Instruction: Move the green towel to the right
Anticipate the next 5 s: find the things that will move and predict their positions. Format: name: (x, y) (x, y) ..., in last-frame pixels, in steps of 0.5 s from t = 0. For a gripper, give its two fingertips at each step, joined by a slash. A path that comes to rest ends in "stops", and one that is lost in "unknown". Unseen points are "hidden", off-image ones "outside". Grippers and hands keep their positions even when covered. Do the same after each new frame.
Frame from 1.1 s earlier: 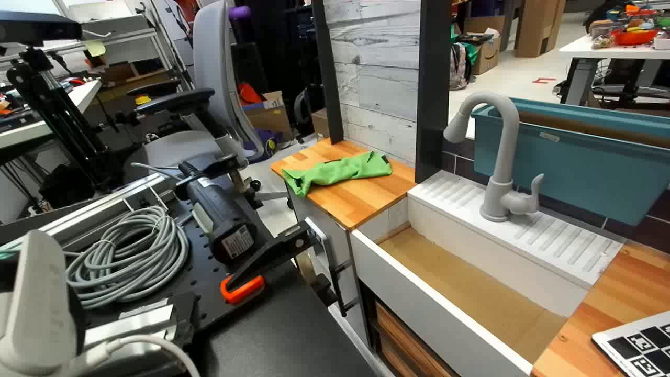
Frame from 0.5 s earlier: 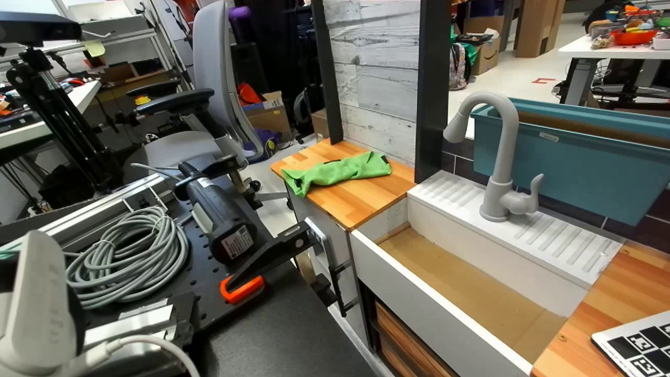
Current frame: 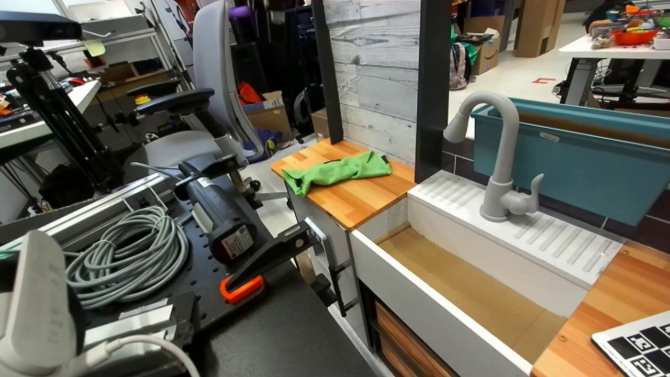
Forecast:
green towel: (336, 171) (336, 171) (336, 171) (336, 171) (336, 171) (336, 171) (336, 172) (338, 174) (348, 179) (352, 185) (353, 191)
gripper: (279, 43)/(267, 39) (322, 133)/(308, 121) (349, 154)/(335, 142) (352, 156)/(338, 144) (342, 164)/(328, 152) (337, 175)/(322, 162) (337, 182)/(322, 169) (339, 186)/(323, 172) (347, 196)/(333, 179) (350, 207)/(338, 188) (349, 208)/(338, 188)

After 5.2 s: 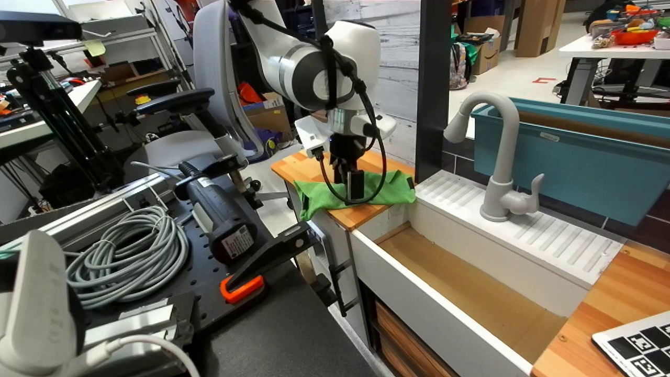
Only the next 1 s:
gripper: (349, 207)/(338, 187) (342, 192)/(330, 173) (328, 170)/(316, 152)

